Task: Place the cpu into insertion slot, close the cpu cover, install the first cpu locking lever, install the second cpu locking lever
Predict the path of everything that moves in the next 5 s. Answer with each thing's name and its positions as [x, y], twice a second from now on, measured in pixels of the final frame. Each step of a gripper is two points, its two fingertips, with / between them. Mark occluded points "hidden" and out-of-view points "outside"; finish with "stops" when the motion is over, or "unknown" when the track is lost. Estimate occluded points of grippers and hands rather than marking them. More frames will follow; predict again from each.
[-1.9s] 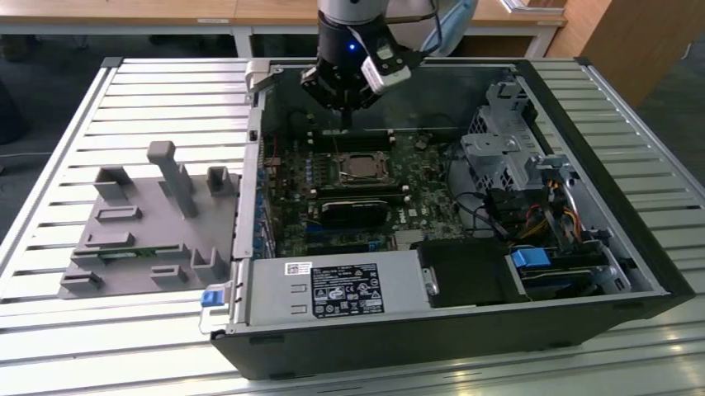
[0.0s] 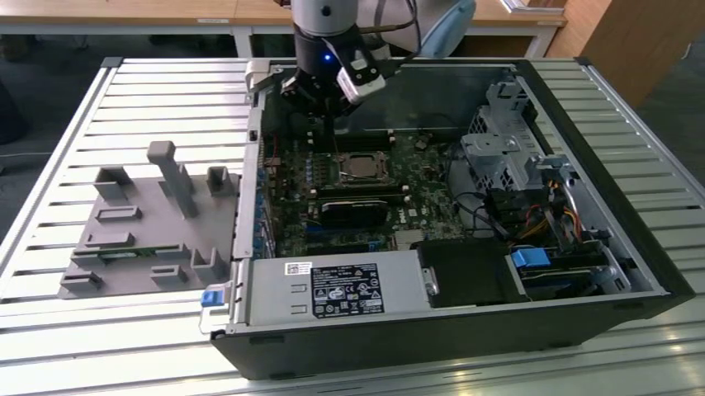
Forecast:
first metal CPU locking lever: [335, 141] [335, 141] [335, 141] [335, 141] [335, 141] [339, 140] [350, 143] stops
gripper: [331, 151]/[331, 151] [328, 154]/[328, 154] [327, 151]/[327, 151] [327, 149]/[327, 149] [329, 148]/[329, 149] [336, 148]/[335, 148] [346, 147]/[346, 147] [352, 146]/[352, 146] stops

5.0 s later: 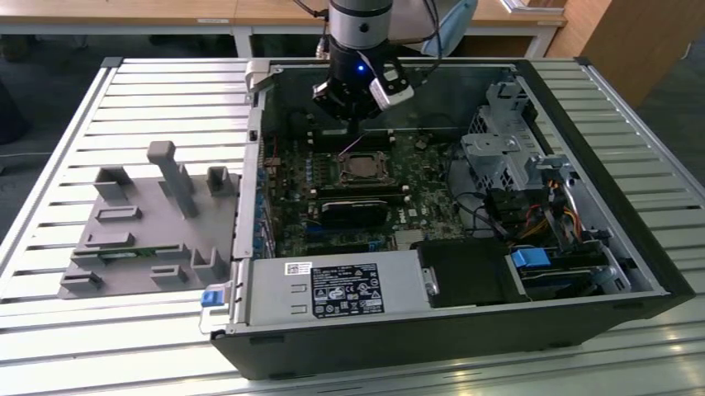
gripper: [355, 149]/[355, 149] [357, 149]/[357, 149] [360, 148]/[359, 148] [362, 149]/[362, 149] [365, 150]/[365, 150] [367, 152]/[367, 152] [370, 153]/[370, 153] [372, 155]/[371, 155] stops

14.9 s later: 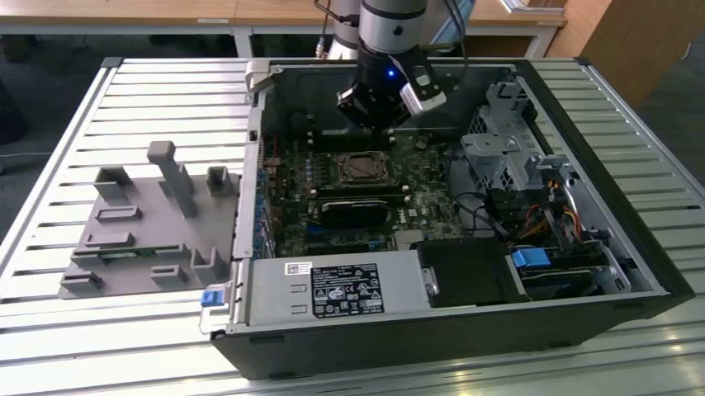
gripper: [378, 158]/[378, 158] [380, 167]/[380, 167] [382, 175]/[382, 175] [383, 179]/[383, 179] [382, 181]/[382, 181] [377, 183]/[377, 183] [370, 185]/[370, 185] [365, 187]/[364, 187] [363, 189]/[363, 189] stops

